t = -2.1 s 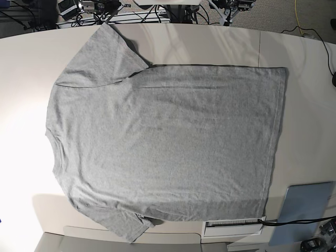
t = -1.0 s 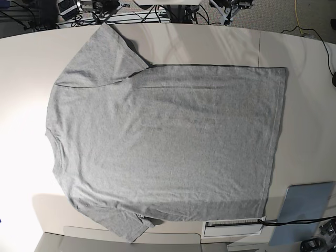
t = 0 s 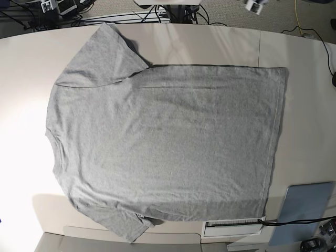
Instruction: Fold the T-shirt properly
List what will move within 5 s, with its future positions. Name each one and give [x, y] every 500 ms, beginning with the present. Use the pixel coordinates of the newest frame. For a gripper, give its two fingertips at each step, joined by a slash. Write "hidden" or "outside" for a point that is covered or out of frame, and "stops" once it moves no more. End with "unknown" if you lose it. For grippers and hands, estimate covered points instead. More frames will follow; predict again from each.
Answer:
grey T-shirt: [158, 138] [158, 138] [158, 138] [157, 138] [157, 138] [157, 138] [157, 138] [156, 134] [154, 124] [154, 111] [154, 110]
robot's left gripper: [244, 3]/outside [274, 43]/[267, 35] [282, 76]/[273, 59] [275, 90]/[267, 73] [271, 82]/[269, 76] [269, 77]/[269, 76] [270, 77]/[269, 76] [269, 77]/[269, 76] [273, 63]/[272, 62] [279, 41]/[278, 40] [281, 44]/[280, 43]
robot's right gripper: outside [58, 24]/[54, 26] [62, 27]/[49, 38] [53, 49]/[41, 60] [49, 55]/[37, 67] [65, 50]/[59, 64] [84, 59]/[80, 73] [84, 66]/[84, 68] [62, 51]/[62, 53] [59, 34]/[59, 35] [59, 41]/[58, 42]

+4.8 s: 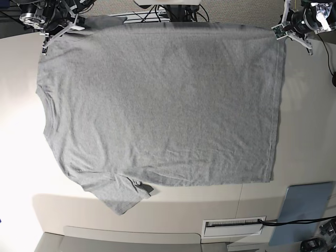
grey T-shirt: [154, 106] [154, 115] [155, 123] [156, 128] [156, 130] [156, 131] [156, 131] [156, 131] [156, 125] [156, 111] [155, 98]
robot's left gripper: [278, 34]/[278, 32] [283, 59]/[282, 58] [287, 82]/[286, 81] [284, 95]/[284, 95] [283, 99]/[282, 99] [285, 108]/[284, 108] [285, 108]/[283, 107] [284, 108]/[274, 100] [263, 97]/[262, 97] [260, 72]/[260, 72] [265, 44]/[264, 44]
robot's right gripper: [60, 27]/[59, 28] [60, 63]/[60, 64] [59, 89]/[58, 90] [65, 101]/[64, 102] [66, 114]/[66, 115] [66, 113]/[65, 114] [65, 111]/[65, 112] [62, 111]/[55, 118] [61, 95]/[61, 96] [62, 79]/[62, 79] [50, 56]/[49, 56]

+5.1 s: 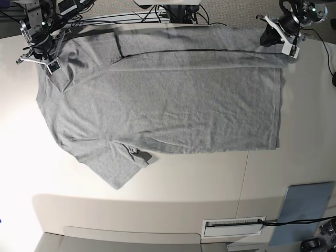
robot's left gripper: [265, 44]/[264, 44] [266, 44]/[266, 44] [288, 102]/[269, 98] [292, 143]/[277, 145] [285, 149]/[270, 152] [268, 146]/[263, 146] [264, 146]/[263, 146] [257, 145]/[256, 145] [257, 145]/[256, 145] [259, 148]/[258, 148] [265, 153]/[264, 153]
robot's right gripper: [50, 56]/[49, 56] [49, 51]/[49, 51] [42, 87]/[34, 90] [63, 100]/[51, 106] [64, 97]/[51, 103] [63, 101]/[51, 107] [63, 137]/[52, 140] [78, 156]/[68, 159] [80, 146]/[75, 148] [73, 150]/[73, 150] [62, 156]/[62, 156]

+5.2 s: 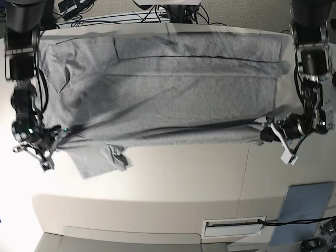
grey T-shirt: [155, 92] [154, 85] [151, 81] [151, 81] [152, 80] [153, 78] [156, 73] [158, 71] stops
robot's left gripper: [263, 140]/[262, 140] [273, 114]/[272, 114] [270, 102]/[269, 102] [270, 101]/[269, 101] [270, 101]/[269, 101] [270, 102]/[269, 101] [273, 94]/[272, 94] [272, 87]/[271, 87] [271, 86]/[270, 85] [280, 86]/[265, 80] [282, 82]/[269, 81]
robot's right gripper: [55, 145]/[54, 145] [42, 118]/[42, 118] [41, 107]/[40, 108] [77, 112]/[65, 116] [66, 112]/[66, 113] [60, 114]/[60, 114] [50, 86]/[49, 86] [56, 72]/[55, 73] [52, 70]/[52, 71] [61, 70]/[50, 76] [61, 71]/[50, 77]

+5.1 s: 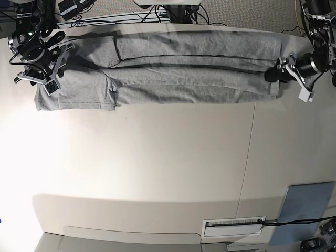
grey T-shirt: [158, 70] [162, 70] [162, 70] [158, 70] [147, 71] [144, 71] stops
robot's left gripper: [277, 78]/[266, 78] [269, 76]/[267, 76] [289, 83]/[287, 83] [207, 71]/[204, 70] [172, 79]/[170, 78] [163, 87]/[161, 86] [153, 89]/[139, 79] [185, 77]/[170, 68] [156, 79]/[143, 66] [218, 104]/[203, 96] [200, 87]/[186, 76]
robot's right gripper: [61, 71]/[50, 77] [61, 71]/[50, 77] [64, 74]/[54, 80] [65, 74]/[54, 80] [65, 73]/[54, 79] [65, 73]/[54, 79] [65, 73]/[54, 79] [65, 73]/[54, 79] [65, 73]/[54, 79] [48, 70]/[38, 72] [56, 68]/[48, 68]

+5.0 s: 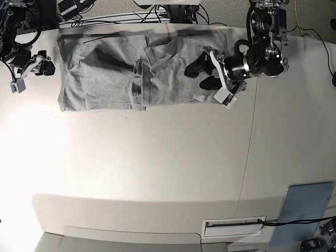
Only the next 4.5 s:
grey T-shirt: [142, 71] [142, 71] [142, 71] [142, 71] [142, 71] [142, 71] [143, 71] [143, 71] [109, 79] [126, 80]
robot's left gripper: [200, 87]/[186, 76] [198, 86]/[184, 75] [201, 87]/[187, 76] [202, 86]/[188, 76] [203, 84]/[189, 73] [203, 84]/[189, 73] [204, 84]/[190, 73] [205, 83]/[191, 72] [210, 84]/[196, 76] [178, 87]/[165, 78]
robot's right gripper: [56, 68]/[48, 68] [74, 64]/[66, 65] [67, 73]/[60, 73] [77, 75]/[73, 74] [70, 80]/[66, 79] [79, 77]/[75, 75] [91, 74]/[87, 74] [88, 79]/[87, 79] [47, 98]/[46, 98] [91, 95]/[90, 97]

